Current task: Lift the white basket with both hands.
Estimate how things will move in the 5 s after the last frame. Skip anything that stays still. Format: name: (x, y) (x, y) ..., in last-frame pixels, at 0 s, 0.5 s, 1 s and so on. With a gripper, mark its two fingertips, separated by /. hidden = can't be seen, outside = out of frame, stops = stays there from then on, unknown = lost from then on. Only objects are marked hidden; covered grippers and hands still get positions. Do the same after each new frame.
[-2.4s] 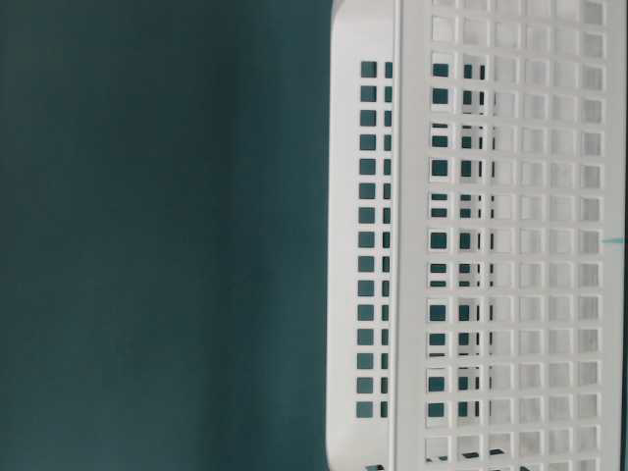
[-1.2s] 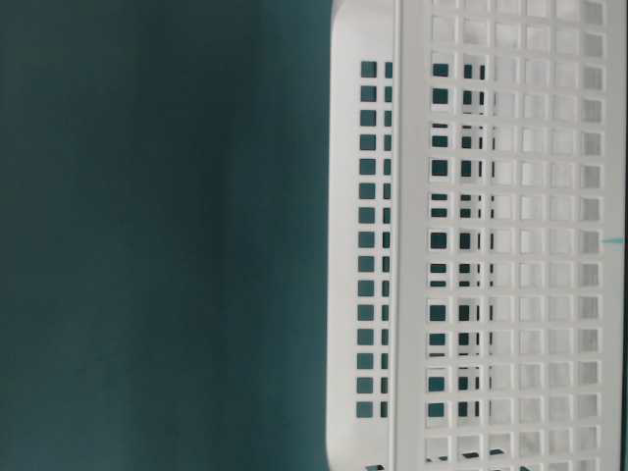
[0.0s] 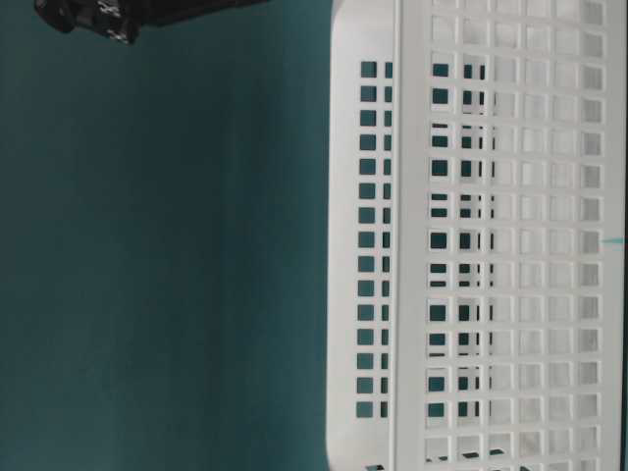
white perforated basket: (477, 235) (477, 235) (477, 235) (477, 236) (476, 237) (475, 237) (446, 226) (242, 219) hidden hidden hidden
left gripper: outside outside (443, 425)/(439, 422) (468, 422)/(462, 419) (485, 457)/(453, 459) (483, 458)/(452, 459) (449, 446)/(417, 449) (246, 448)/(217, 450) outside outside outside
right gripper: (280, 0)/(276, 0) (370, 26)/(366, 28) (455, 58)/(451, 60) (476, 55)/(470, 57) (489, 18)/(461, 22) (488, 19)/(461, 22) (450, 8)/(425, 14) (232, 1)/(208, 2) outside outside outside

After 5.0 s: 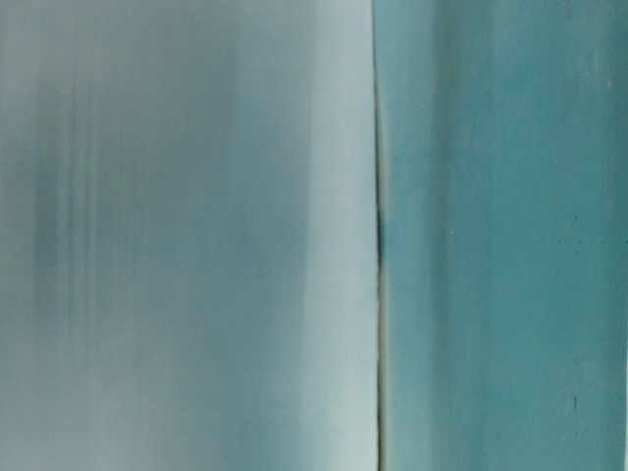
white perforated basket: hidden hidden hidden hidden (0, 261) (85, 262) (220, 258) (330, 248) (402, 251) (447, 245) (467, 240)
left gripper: outside outside outside outside outside outside outside (341, 469)/(315, 469) (407, 469)/(375, 469) (449, 469)/(416, 466) (469, 466)/(438, 458)
right gripper: outside outside outside outside outside outside (228, 34)/(206, 39) (327, 28)/(304, 36) (413, 22)/(379, 33) (461, 10)/(427, 24) (484, 4)/(449, 18)

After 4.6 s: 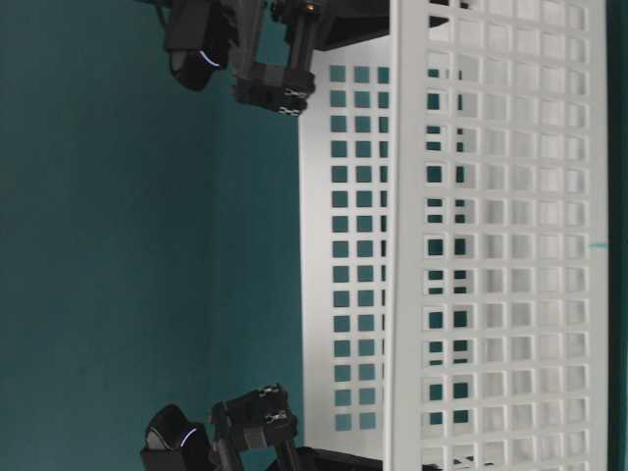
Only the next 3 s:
white perforated basket: (455, 243) (471, 239) (472, 239) (479, 245) stops
left gripper: (457, 469)/(424, 465) (472, 464)/(441, 456) (473, 463)/(443, 455) (475, 435)/(457, 432) (471, 423)/(465, 419) (412, 422)/(407, 418) outside
right gripper: (470, 8)/(436, 22) (488, 3)/(453, 17) (489, 10)/(454, 20) (494, 40)/(472, 44) (482, 70)/(476, 71) (399, 35)/(393, 38) (218, 40)/(214, 42)

